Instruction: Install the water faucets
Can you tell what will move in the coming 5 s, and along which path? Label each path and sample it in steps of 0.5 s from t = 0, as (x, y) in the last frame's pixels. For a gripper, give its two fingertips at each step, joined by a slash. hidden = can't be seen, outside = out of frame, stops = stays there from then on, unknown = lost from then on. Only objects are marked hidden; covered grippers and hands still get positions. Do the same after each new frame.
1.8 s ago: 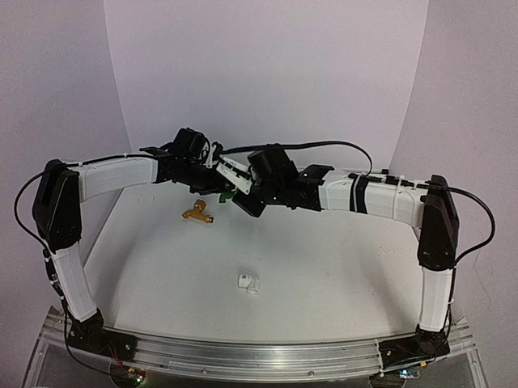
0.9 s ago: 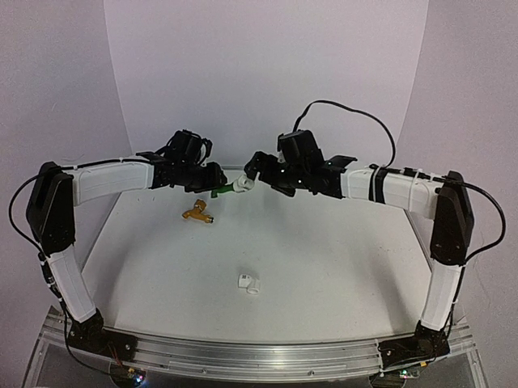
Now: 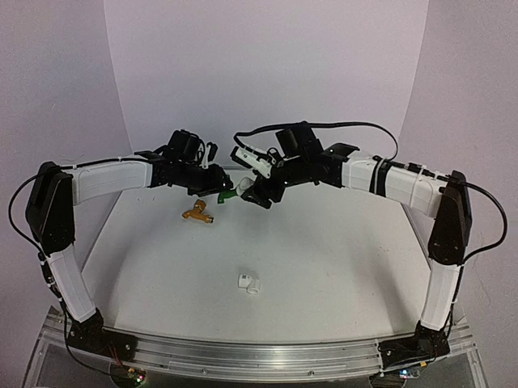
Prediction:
green faucet: (227, 190) (227, 190) (227, 190) (223, 187) (224, 189) (226, 192) (225, 194) (218, 188) (209, 178) (213, 182) (214, 187)
white pipe elbow: (246, 188) (245, 189) (244, 189) (244, 186) hidden hidden hidden (238, 189) (232, 177) (234, 182) (232, 190)
left gripper: (233, 186)/(231, 180) (233, 186)/(231, 180) (232, 185)/(230, 180) (228, 183)/(226, 177) (230, 186)/(228, 180) (232, 189)/(230, 182) (233, 190)/(231, 184) (226, 185)/(224, 179) (217, 173)/(214, 168) (220, 178)/(217, 172) (222, 182)/(218, 176)
right gripper: (241, 196)/(248, 186) (242, 191)/(243, 182) (245, 187)/(243, 179) (252, 181)/(247, 173) (248, 189)/(245, 179) (243, 197)/(244, 184) (237, 200)/(241, 189) (247, 192)/(252, 184) (249, 175)/(247, 169) (237, 171)/(237, 167) (222, 192)/(226, 185)

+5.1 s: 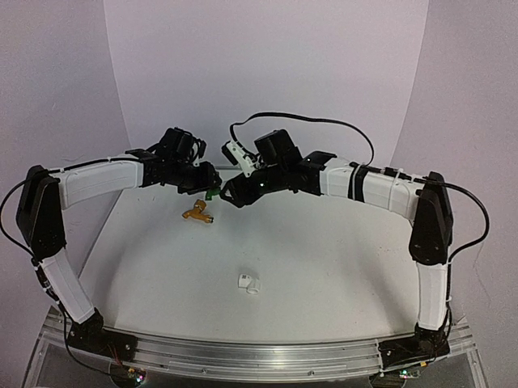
green faucet: (214, 188) (212, 186) (209, 196) (230, 186) (304, 191) (341, 197) (340, 208) (339, 215) (339, 215) hidden hidden
white pipe elbow: (231, 191) hidden hidden (247, 197) hidden hidden hidden (354, 230) stops
left gripper: (222, 183)/(219, 177) (220, 180)/(218, 175) (219, 190)/(216, 184) (226, 179)/(222, 171) (221, 168)/(216, 160) (221, 171)/(214, 163) (217, 184)/(211, 175) (209, 196)/(206, 187) (200, 198)/(202, 191) (195, 204)/(202, 198) (195, 209)/(204, 203)
right gripper: (220, 196)/(224, 188) (218, 194)/(221, 186) (213, 204)/(217, 198) (235, 196)/(238, 192) (309, 202)/(309, 195) (348, 210)/(344, 201) (355, 224)/(347, 212) (367, 227)/(350, 217) (368, 223)/(348, 215) (316, 241)/(297, 238) (266, 268)/(248, 270)

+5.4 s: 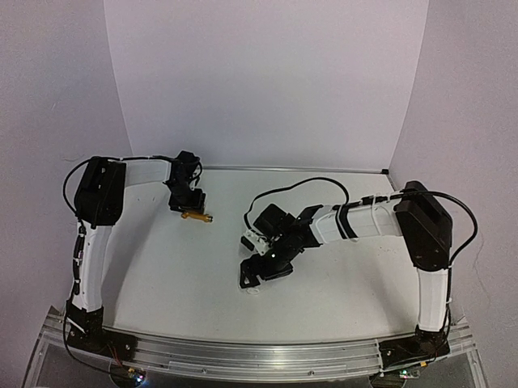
white pipe elbow: (249, 284) (247, 281) (245, 277) (249, 260) (255, 223) (256, 195) (254, 192) (251, 189) (249, 185) stops
left gripper: (197, 213)/(205, 205) (199, 213)/(205, 204) (200, 201)/(201, 193) (202, 203)/(206, 192) (222, 211)/(231, 198) (245, 204)/(251, 191) (246, 199)/(250, 189) (244, 193)/(246, 187) (241, 187)/(242, 183) (241, 183)/(241, 179) (241, 183)/(241, 178)
right gripper: (260, 284)/(241, 287) (257, 286)/(244, 278) (252, 285)/(246, 271) (253, 268)/(251, 255) (256, 232)/(257, 220) (252, 204)/(257, 192) (251, 198)/(255, 188) (250, 185)/(252, 178) (246, 174)/(247, 170) (244, 176)/(244, 172) (243, 179)/(243, 174)

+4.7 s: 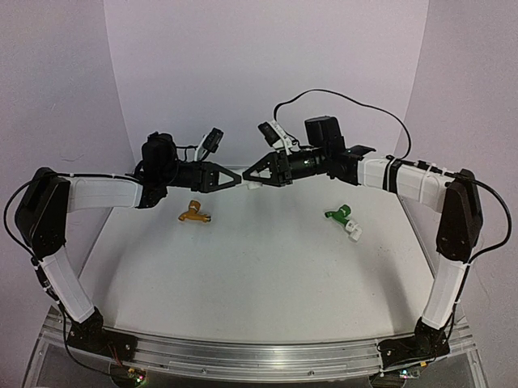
orange faucet: (194, 213) (194, 213) (194, 213) (202, 212) (211, 210) (219, 209) (227, 207) (230, 207) (232, 206) (226, 197) (219, 188)
white pipe elbow: (251, 179) (250, 182) (286, 195) (278, 196) (271, 196) (263, 197) (255, 198) (252, 200) (250, 203) (245, 195) (239, 187)
left gripper: (241, 181)/(241, 177) (241, 183)/(241, 179) (193, 186)/(205, 172) (203, 190)/(213, 178) (212, 194)/(220, 184) (221, 198)/(228, 190) (230, 202)/(236, 196) (234, 202)/(240, 197) (237, 201)/(242, 196) (232, 192)/(235, 187) (226, 182)/(227, 177)
right gripper: (243, 177)/(243, 173) (243, 180)/(243, 175) (278, 200)/(282, 193) (271, 201)/(276, 193) (264, 202)/(270, 194) (257, 203)/(263, 194) (250, 203)/(257, 194) (247, 206)/(254, 196) (247, 210)/(253, 199) (241, 200)/(246, 191) (234, 190)/(238, 183)

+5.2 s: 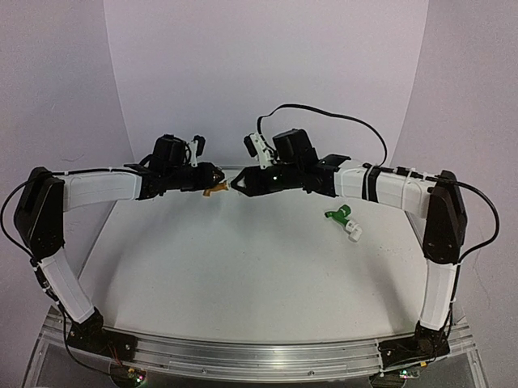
orange faucet: (216, 183) (214, 176) (215, 179) (223, 206) (226, 220) (222, 215) (219, 211) (217, 211) (216, 209) (214, 205) (213, 200)
white pipe elbow: (236, 183) (237, 179) (240, 181) (249, 196) (253, 205) (249, 203) (245, 202) (242, 204) (239, 204) (237, 200) (236, 195)
left gripper: (223, 178)/(223, 173) (218, 170)/(220, 165) (217, 173)/(220, 169) (227, 200)/(230, 195) (231, 215)/(235, 209) (227, 209)/(231, 204) (224, 206)/(228, 201) (223, 206)/(226, 200) (221, 204)/(225, 199) (220, 200)/(223, 195) (219, 195)/(221, 190)
right gripper: (231, 185)/(234, 179) (238, 182)/(232, 173) (245, 185)/(234, 174) (251, 203)/(246, 188) (252, 212)/(251, 196) (247, 210)/(247, 194) (243, 209)/(244, 193) (240, 211)/(242, 195) (237, 212)/(239, 196) (235, 207)/(238, 192) (233, 202)/(237, 188)

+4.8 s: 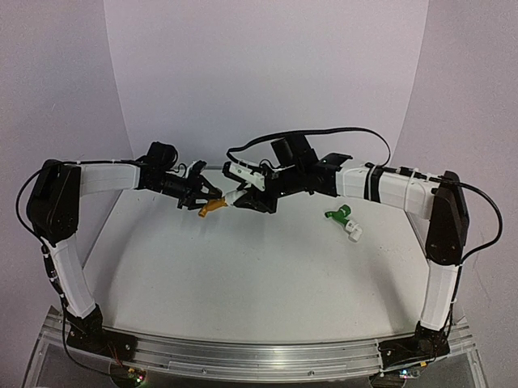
orange faucet: (213, 203) (212, 197) (211, 191) (211, 184) (209, 183) (206, 180) (202, 176) (201, 175) (204, 174) (208, 174) (212, 175)
white pipe elbow: (236, 197) (236, 192) (235, 186) (234, 180) (234, 180) (230, 176) (227, 176) (227, 178) (231, 178) (236, 179) (244, 184)
left gripper: (219, 197)/(222, 192) (219, 191)/(221, 186) (218, 184)/(220, 180) (218, 178)/(219, 173) (217, 178)/(218, 172) (214, 173)/(213, 168) (210, 170)/(210, 164) (206, 168)/(208, 163) (208, 168)/(210, 164) (210, 168)/(213, 164) (213, 169)/(215, 164)
right gripper: (234, 205)/(237, 190) (232, 198)/(237, 185) (230, 192)/(237, 179) (229, 185)/(236, 174) (228, 185)/(237, 174) (223, 179)/(229, 172) (223, 177)/(224, 171) (226, 178)/(221, 172) (233, 182)/(225, 172) (241, 185)/(231, 171) (246, 189)/(240, 176)

